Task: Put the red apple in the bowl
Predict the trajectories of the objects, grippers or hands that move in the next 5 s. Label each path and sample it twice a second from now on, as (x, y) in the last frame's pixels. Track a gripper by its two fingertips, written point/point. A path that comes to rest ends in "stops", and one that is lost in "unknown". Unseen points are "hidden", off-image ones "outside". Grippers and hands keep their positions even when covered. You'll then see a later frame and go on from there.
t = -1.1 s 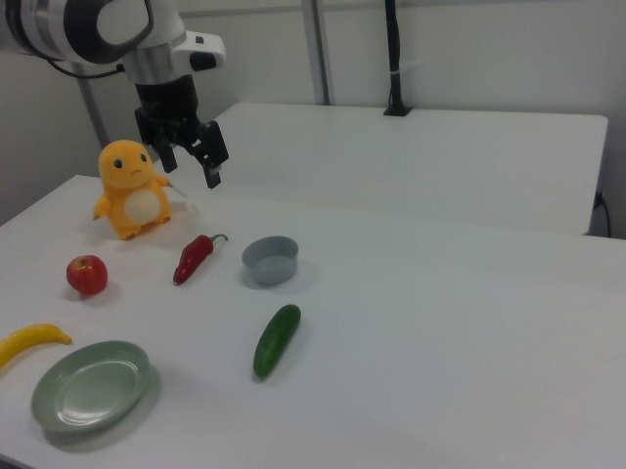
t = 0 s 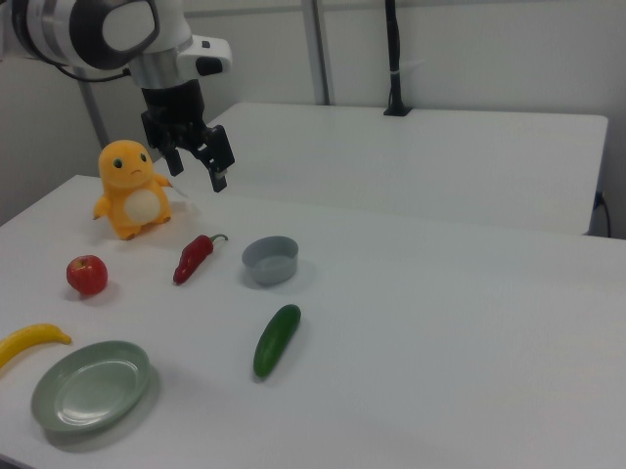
red apple: (87, 275) (87, 275) (87, 275) (87, 275) (87, 275) (87, 275) (87, 275) (88, 275) (96, 262) (107, 244) (117, 227)
gripper: (220, 191)/(181, 176) (217, 197)/(175, 183) (193, 188)/(151, 178) (139, 208)/(100, 199) (116, 238)/(76, 232) (100, 248)/(60, 245) (108, 264)/(70, 263) (107, 264)/(69, 263) (105, 269)/(75, 271) (102, 269)/(73, 271) (123, 227)/(95, 227)

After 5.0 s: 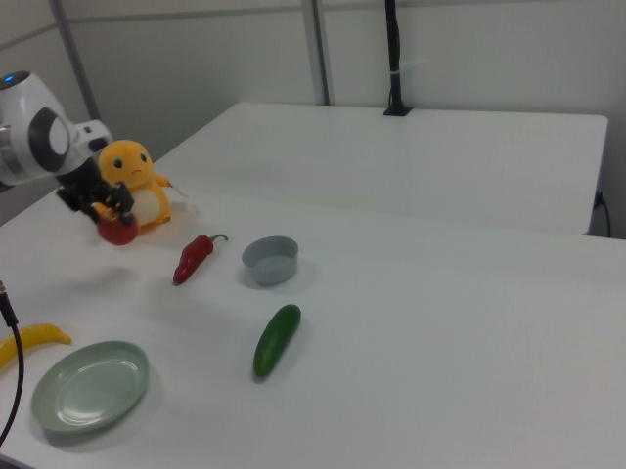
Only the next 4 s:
red apple: (118, 226) (191, 212) (242, 216) (253, 231) (260, 244) (269, 252) (274, 257) stops
gripper: (128, 224)/(100, 224) (203, 208)/(178, 206) (254, 214)/(229, 211) (268, 236)/(243, 233) (269, 236)/(239, 233) (268, 235)/(236, 231) (245, 227)/(213, 224) (214, 207)/(181, 195) (228, 218)/(192, 204)

